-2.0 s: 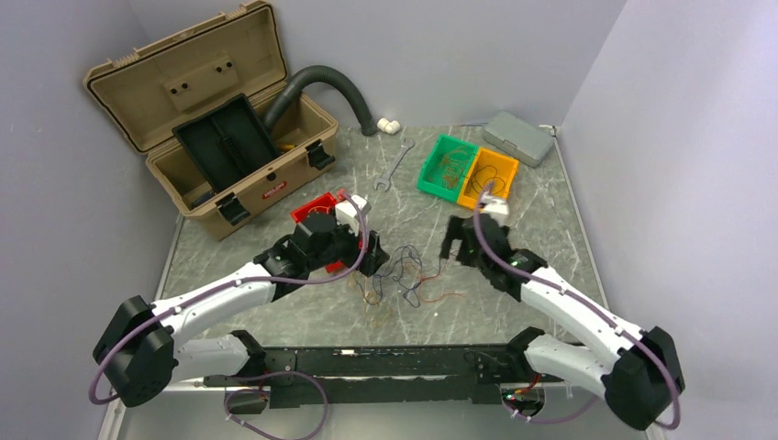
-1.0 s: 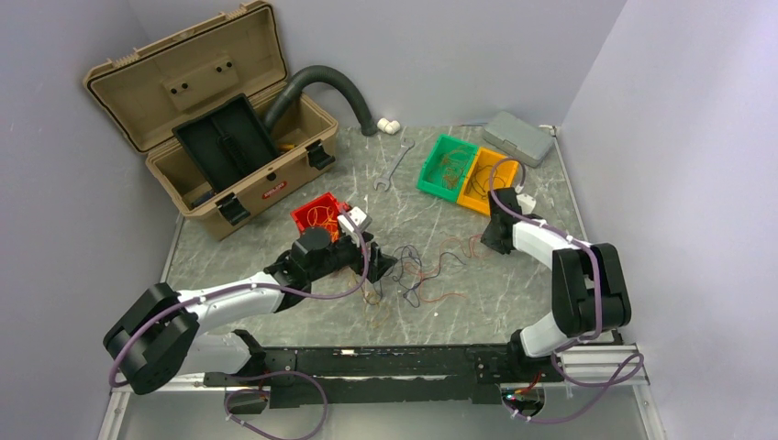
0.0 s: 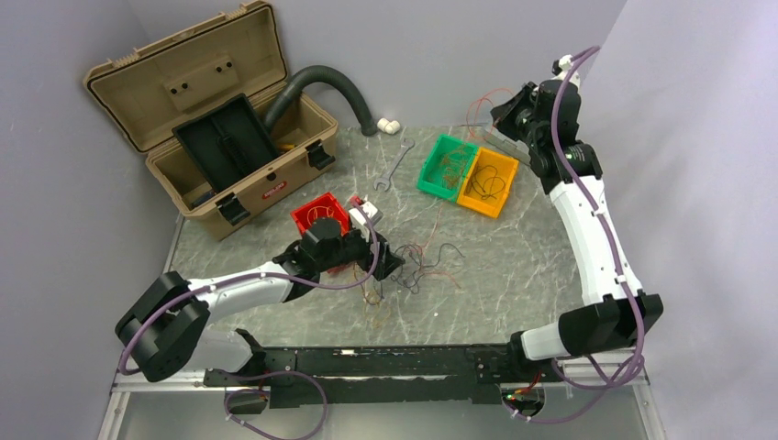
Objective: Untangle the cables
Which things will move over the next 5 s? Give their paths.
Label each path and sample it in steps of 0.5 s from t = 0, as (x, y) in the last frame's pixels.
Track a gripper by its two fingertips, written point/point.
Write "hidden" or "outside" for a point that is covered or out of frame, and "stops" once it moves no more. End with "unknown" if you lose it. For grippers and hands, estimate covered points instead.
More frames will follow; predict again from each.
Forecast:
green bin: (447, 168) (447, 168) (447, 168) (447, 168) (446, 170) (430, 174) (417, 162) (419, 164) (435, 179) stops
orange bin: (489, 182) (489, 182) (489, 182) (489, 182) (489, 184) (467, 197) (447, 193) (451, 194) (472, 202) (475, 202) (480, 198)
orange cable: (459, 170) (456, 171) (449, 181) (443, 188) (440, 194) (428, 187) (417, 170) (419, 170) (433, 185) stops
robot's left gripper: (384, 238)/(404, 260) (377, 230)/(398, 253) (379, 222)/(402, 243) (378, 222)/(401, 243) (374, 221)/(399, 241) (374, 221)/(399, 241) (370, 218)/(396, 238) (364, 213)/(392, 231) (359, 211)/(388, 228) (356, 210)/(385, 226) (344, 211)/(376, 225)
robot's right gripper: (495, 111)/(495, 111) (486, 111)/(486, 111) (468, 133)/(468, 133) (461, 139)/(461, 139) (439, 171)/(447, 173) (436, 152)/(463, 160) (433, 159)/(458, 167) (436, 192)/(454, 196) (475, 178)/(495, 185) (440, 171)/(470, 174) (420, 206)/(448, 211)

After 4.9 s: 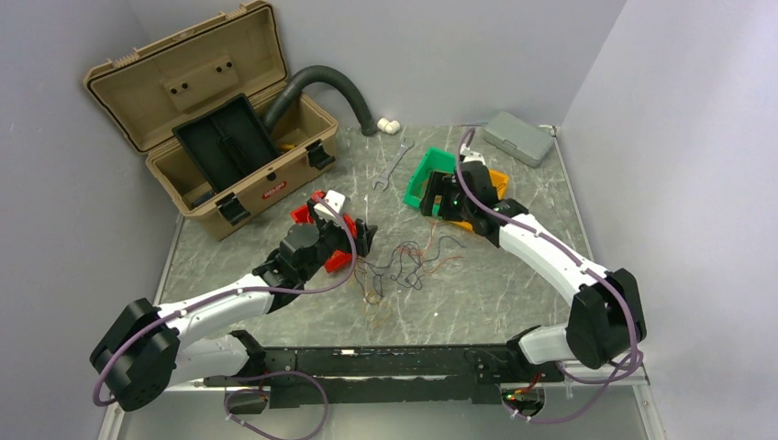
orange cable: (427, 258) (427, 258) (427, 258) (427, 258) (427, 258) (433, 244) (430, 236) (432, 236) (433, 236) (443, 232) (454, 227)
black cable: (419, 261) (415, 261) (412, 261) (412, 261) (411, 261) (410, 249) (408, 241) (409, 242) (410, 243) (382, 239) (352, 235)
purple cable: (389, 270) (389, 270) (389, 270) (389, 270) (389, 270) (389, 263) (391, 255) (393, 255) (394, 255) (372, 245) (348, 234)
yellow cable: (372, 295) (372, 295) (372, 295) (372, 295) (372, 295) (372, 292) (376, 277) (376, 277) (376, 277) (358, 265) (339, 252)
robot's left gripper: (345, 211)/(376, 225) (345, 211)/(376, 226) (346, 211)/(377, 227) (345, 211)/(376, 226) (343, 208)/(375, 223) (346, 212)/(377, 228) (351, 212)/(380, 229) (389, 219)/(413, 237) (401, 247)/(402, 248) (370, 230)/(370, 230) (344, 218)/(344, 218)
robot's right gripper: (422, 204)/(451, 209) (414, 217)/(437, 226) (411, 225)/(434, 234) (419, 232)/(438, 239) (424, 234)/(424, 234) (435, 206)/(435, 206) (439, 187)/(440, 187) (435, 187)/(435, 187) (436, 186)/(436, 186) (464, 182)/(464, 182) (466, 187)/(466, 188)

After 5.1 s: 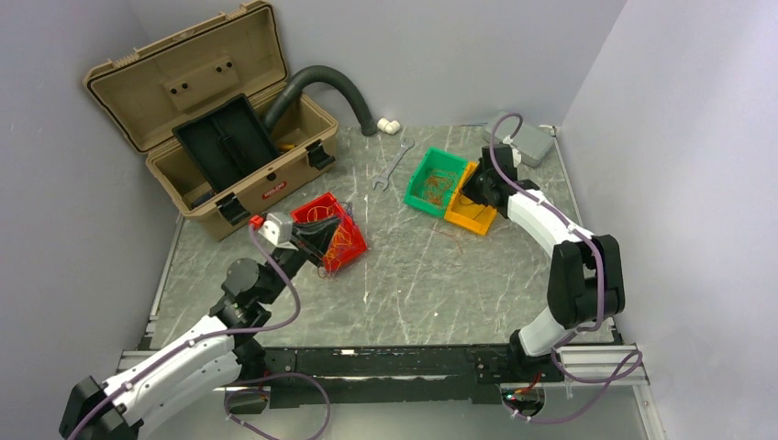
orange cable: (457, 226) (447, 209) (438, 187) (438, 181) (435, 187) (436, 192) (446, 192) stops
black cable: (343, 233) (363, 274) (359, 264) (362, 271) (368, 274) (370, 276) (376, 277) (389, 267) (392, 267) (394, 263) (400, 251)
purple cable: (342, 231) (360, 253) (362, 255) (366, 261) (370, 264) (371, 265) (375, 264) (384, 254) (387, 252) (388, 253) (391, 259)
yellow cable: (333, 248) (346, 282) (338, 280) (341, 284) (348, 288) (347, 288) (348, 287) (356, 283) (360, 280) (364, 277) (378, 265)
robot's left gripper: (339, 217)/(339, 217) (343, 228)/(343, 228) (357, 243)/(357, 243) (358, 245)/(358, 245) (363, 247)/(363, 247) (364, 250)/(364, 250) (368, 251)/(368, 251) (381, 248)/(381, 248) (384, 246)/(384, 246) (385, 242)/(385, 242) (343, 231)/(366, 241)
robot's right gripper: (462, 190)/(462, 190) (451, 180)/(451, 180) (438, 147)/(438, 147) (452, 133)/(452, 133) (441, 178)/(442, 178) (426, 190)/(426, 190) (431, 170)/(442, 173) (420, 200)/(448, 200) (406, 251)/(421, 230) (398, 257)/(401, 249) (411, 227)/(411, 226)

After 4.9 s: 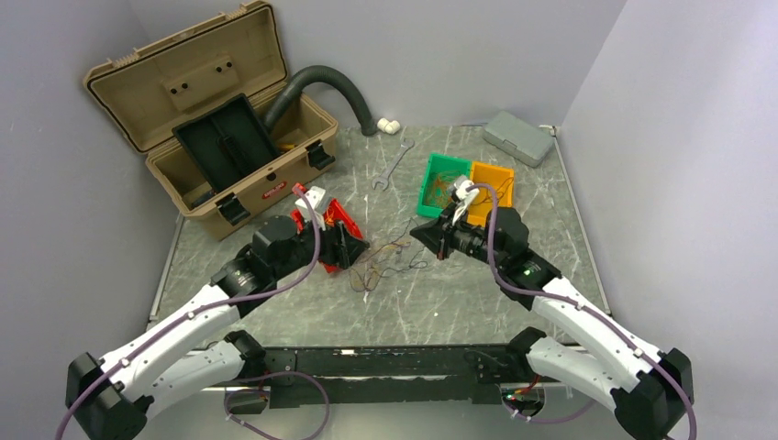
black cable: (399, 252) (408, 247) (407, 243) (429, 209) (493, 172) (493, 176) (493, 173) (491, 173) (490, 189) stops
purple cable: (389, 260) (408, 253) (407, 255) (406, 248) (397, 244) (391, 247) (386, 248) stops
yellow cable: (374, 266) (411, 258) (410, 253) (408, 249) (401, 254) (393, 257) (387, 259) stops
robot's left gripper: (347, 233)/(368, 243) (339, 222)/(367, 237) (378, 213)/(397, 227) (396, 258)/(396, 258) (389, 256)/(389, 256) (384, 259)/(384, 259) (378, 261)/(378, 261) (378, 259)/(378, 259) stops
robot's right gripper: (410, 231)/(411, 231) (404, 211)/(404, 211) (399, 208)/(399, 208) (423, 171)/(423, 171) (504, 126)/(504, 126) (503, 130)/(503, 130) (497, 127)/(497, 127) (494, 126)/(494, 126) (494, 164)/(494, 164) (487, 179)/(487, 179) (477, 163)/(477, 163)

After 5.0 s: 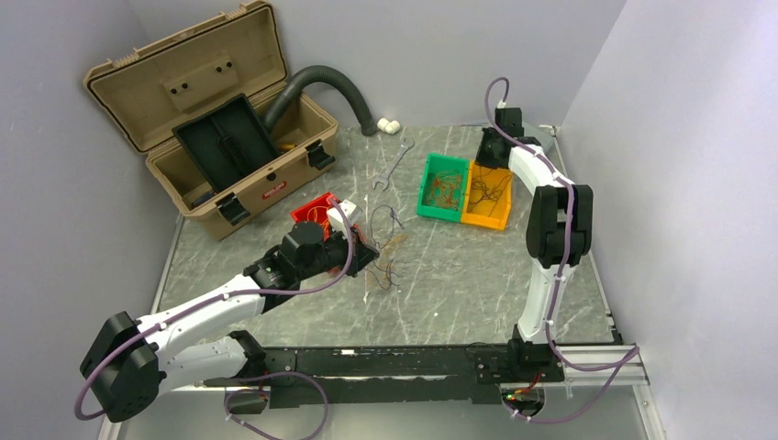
purple cable: (385, 242) (385, 242) (385, 242) (385, 240) (384, 237) (378, 232) (372, 230) (307, 184) (336, 202) (374, 225) (375, 268)
yellow cable: (384, 260) (384, 260) (384, 260) (384, 260) (383, 260) (378, 261) (372, 265) (319, 271) (314, 290) (315, 304) (314, 309)
robot's left gripper: (378, 253)/(378, 253) (379, 251)/(379, 251) (378, 251)/(378, 251) (376, 248)/(376, 248) (375, 246)/(375, 246) (372, 245)/(372, 245) (366, 245)/(366, 245) (321, 204)/(321, 204) (328, 218)/(328, 218) (370, 221)/(370, 221) (374, 220)/(399, 242)
robot's right gripper: (478, 164)/(478, 164) (480, 188)/(480, 188) (478, 184)/(487, 187) (474, 166)/(499, 174) (405, 220)/(434, 224) (384, 237)/(411, 250) (387, 236)/(393, 240) (403, 235)/(404, 235) (377, 231)/(399, 231) (398, 235)/(421, 219) (411, 223)/(439, 207)

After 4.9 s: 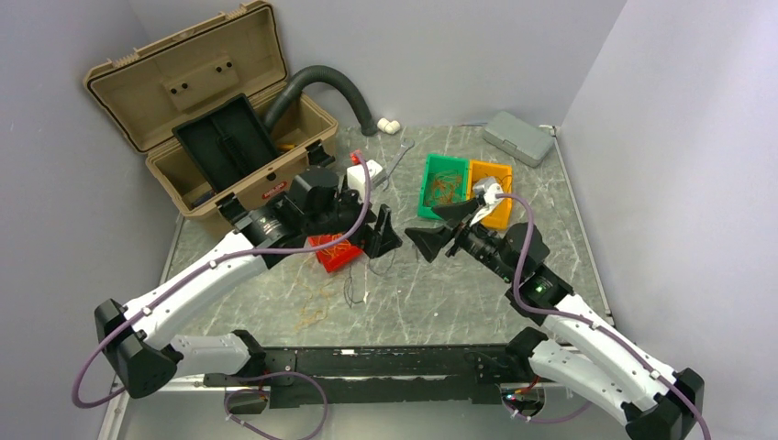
purple cable: (374, 267) (379, 272) (379, 275) (379, 275) (380, 273) (390, 259) (401, 253) (401, 252) (405, 250) (420, 243) (425, 236)
yellow cable: (314, 309) (314, 309) (314, 309) (314, 309) (314, 309) (315, 308) (326, 305) (331, 302) (331, 292) (325, 262) (319, 238)
robot's left gripper: (377, 219)/(401, 241) (324, 246)/(355, 255) (298, 268)/(329, 263) (281, 266)/(313, 260) (282, 263)/(315, 258) (295, 277)/(325, 272) (299, 296)/(329, 289) (313, 301)/(345, 299) (330, 302)/(335, 302) (311, 272)/(311, 272) (281, 237)/(281, 237)
robot's right gripper: (407, 228)/(432, 207) (401, 234)/(432, 228) (370, 264)/(398, 249) (370, 275)/(395, 257) (381, 261)/(385, 258) (395, 239)/(395, 239) (402, 237)/(402, 237) (399, 237)/(400, 237) (406, 236)/(406, 236) (439, 230)/(439, 230) (459, 225)/(459, 225)

